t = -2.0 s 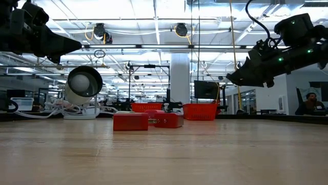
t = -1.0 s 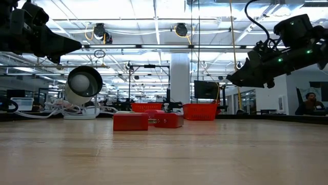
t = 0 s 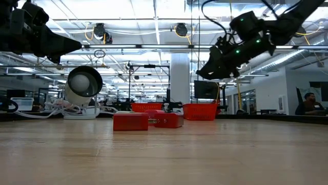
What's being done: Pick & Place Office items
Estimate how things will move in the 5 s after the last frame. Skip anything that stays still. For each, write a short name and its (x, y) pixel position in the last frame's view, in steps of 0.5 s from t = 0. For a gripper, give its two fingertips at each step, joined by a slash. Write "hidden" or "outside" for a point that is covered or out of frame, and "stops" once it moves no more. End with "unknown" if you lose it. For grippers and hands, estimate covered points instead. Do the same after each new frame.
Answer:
robot's right gripper: (201, 72)/(209, 76) (198, 92)/(206, 94) (198, 101)/(206, 102) (197, 102)/(205, 103) (197, 102)/(205, 104) (196, 102)/(206, 104) (193, 90)/(202, 92) (185, 58)/(190, 63) (198, 26)/(196, 39) (223, 17)/(216, 35) (237, 24)/(230, 41)

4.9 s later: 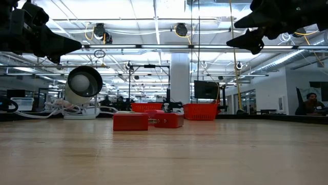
robot's right gripper: (235, 24)/(228, 41) (244, 17)/(235, 36) (253, 17)/(242, 35) (267, 5)/(248, 29) outside/(258, 25) outside/(260, 26) (285, 1)/(259, 27) (284, 7)/(259, 32) stops

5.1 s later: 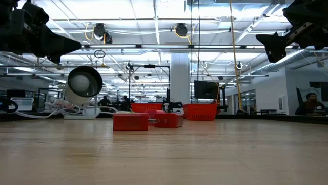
robot's left gripper: (82, 46)/(81, 44) (82, 46)/(81, 44) (82, 46)/(81, 44) (82, 43)/(81, 42) (81, 28)/(80, 25) (81, 28)/(80, 26) (87, 52)/(87, 51) (99, 60)/(100, 49) (135, 67)/(139, 57) (162, 87)/(174, 81) (168, 104)/(185, 104)
robot's right gripper: (284, 8)/(259, 33) (284, 8)/(259, 33) (284, 8)/(259, 33) (272, 18)/(253, 37) (264, 34)/(250, 47) (264, 38)/(250, 49) stops

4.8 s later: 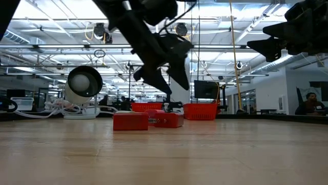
small tape roll: hidden hidden hidden hidden hidden hidden (180, 117) (184, 110) (192, 93) (180, 65) (142, 57)
robot's left gripper: (172, 93)/(188, 88) (166, 111)/(184, 111) (168, 114)/(186, 114) (167, 119)/(185, 119) (170, 118)/(187, 118) (173, 118)/(183, 118) (175, 117)/(182, 119) (182, 112)/(188, 114) (188, 93)/(194, 94) (177, 67)/(182, 64) (140, 59)/(142, 55)

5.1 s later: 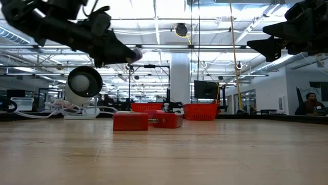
small tape roll: (134, 55) (135, 63) (139, 68) (147, 72) (147, 90) (148, 100) hidden hidden hidden hidden hidden
robot's left gripper: (134, 59)/(136, 54) (127, 63)/(131, 58) (138, 74)/(143, 72) (146, 73)/(151, 71) (149, 93)/(154, 91) (147, 102)/(153, 100) (150, 101)/(152, 100) (162, 90)/(162, 90) (166, 51)/(166, 51) (166, 6)/(166, 6) (138, 26)/(138, 26)

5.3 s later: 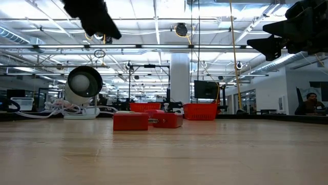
red rectangular box: (131, 122) (131, 122) (131, 122) (131, 122) (131, 122) (133, 122) (134, 122) (135, 121) (137, 121) stops
robot's left gripper: (121, 38)/(121, 38) (104, 70)/(103, 69) (127, 52)/(128, 45) (130, 67)/(129, 59) (132, 103)/(135, 102) (128, 121)/(128, 124) (131, 119)/(133, 121) (130, 119)/(132, 121) (131, 125)/(134, 128) (138, 119)/(143, 120) (135, 124)/(140, 125)

